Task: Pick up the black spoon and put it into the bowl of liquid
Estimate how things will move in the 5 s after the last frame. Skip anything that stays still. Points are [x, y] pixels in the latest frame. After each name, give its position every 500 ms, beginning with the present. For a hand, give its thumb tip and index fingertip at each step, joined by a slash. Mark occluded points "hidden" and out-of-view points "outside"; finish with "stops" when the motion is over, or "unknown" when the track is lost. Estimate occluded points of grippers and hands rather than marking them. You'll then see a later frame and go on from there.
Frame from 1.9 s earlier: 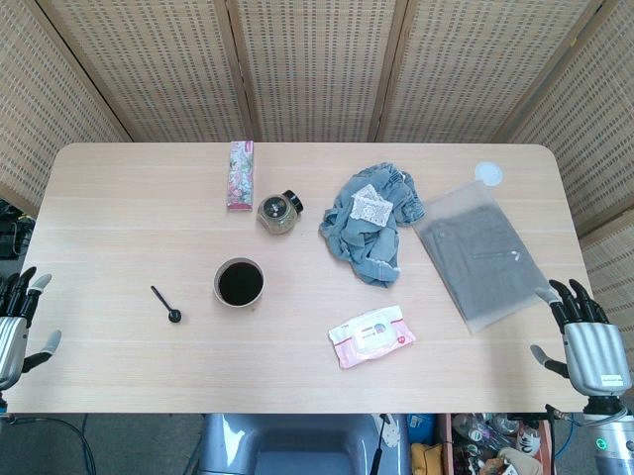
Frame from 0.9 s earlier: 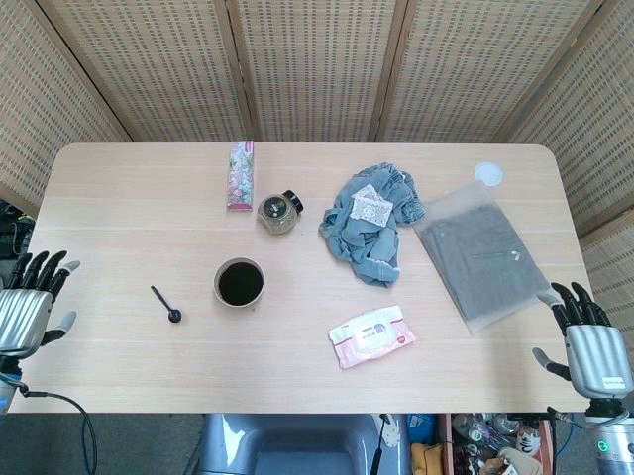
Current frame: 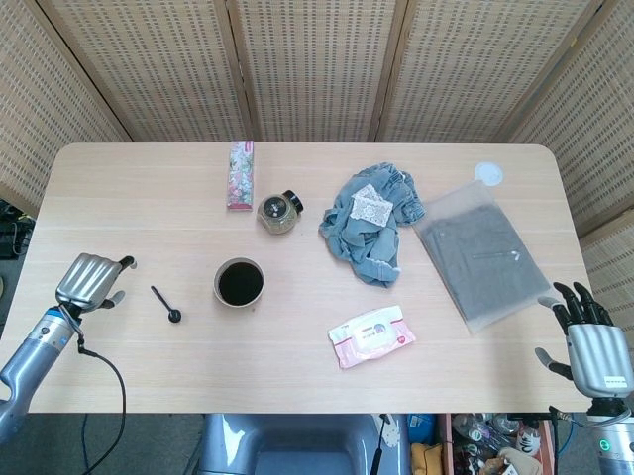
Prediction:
left hand: [123, 293]/[135, 264] [137, 294]/[146, 272] [146, 297]/[153, 282] [151, 298]/[157, 283] [152, 296]/[157, 284] [153, 295]/[158, 285] [156, 294]/[161, 285] [157, 294]/[161, 286] [155, 296]/[160, 288] stops
right hand: [537, 349]/[539, 299] [539, 351]/[542, 301] [539, 353]/[542, 304] [543, 356]/[546, 307] [546, 358]/[549, 309] [548, 359]/[551, 311] [553, 361]/[557, 312] [554, 362]/[558, 313] [555, 363]/[560, 314] stops

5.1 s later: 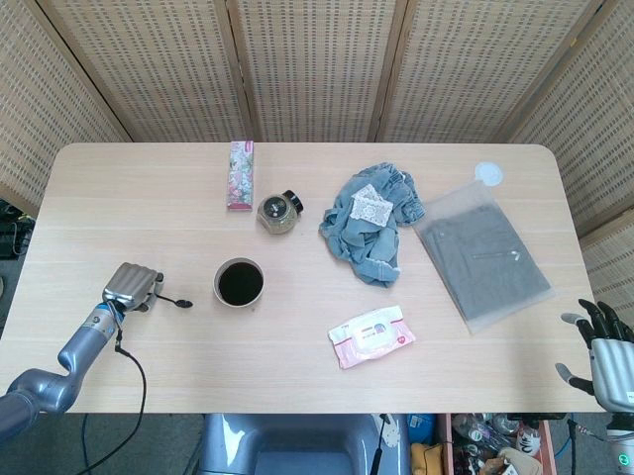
black spoon: [174, 301] [164, 282] [176, 270] [206, 275] [232, 277] [248, 277] [241, 273] [244, 278] [242, 276] [241, 279] [247, 278]
left hand: [153, 298]/[158, 290] [144, 276]/[150, 267] [162, 261]/[169, 254] [199, 267]/[206, 260] [227, 268]/[235, 261] [247, 268]/[255, 261] [240, 263]/[248, 256] [243, 269]/[250, 262] [241, 268]/[249, 261] [240, 271]/[249, 264] [246, 269]/[254, 262]
right hand: [558, 365]/[563, 317] [556, 363]/[561, 315] [555, 362]/[560, 314] [559, 364]/[566, 316] [564, 366]/[571, 317] [573, 369]/[582, 321] [576, 372]/[585, 324] [574, 372]/[584, 324] [574, 373]/[584, 325] [566, 372]/[575, 323] [549, 370]/[554, 322]

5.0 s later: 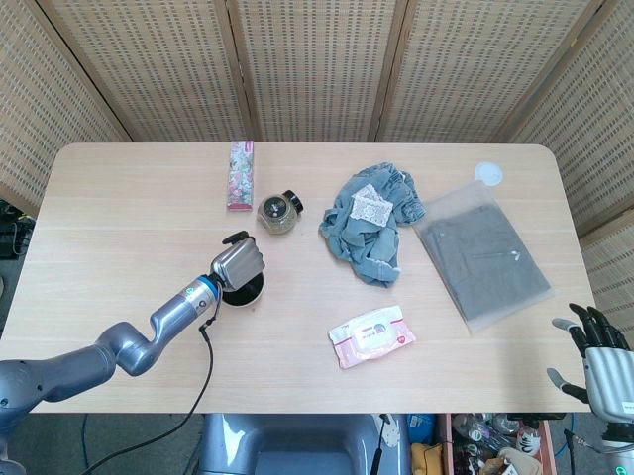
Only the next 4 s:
left hand: [246, 269]/[254, 262] [232, 273]/[241, 266] [248, 271]/[256, 264] [233, 266]/[243, 259] [231, 268]/[244, 259] [219, 261]/[237, 231] [163, 268]/[179, 223] [110, 298]/[107, 247] [84, 330]/[72, 275]
right hand: [549, 370]/[554, 322] [537, 369]/[540, 321] [522, 371]/[522, 323] [521, 370]/[520, 322] [523, 371]/[524, 323] [525, 370]/[526, 322] [525, 366]/[524, 319] [522, 361]/[521, 314] [518, 358]/[517, 311]

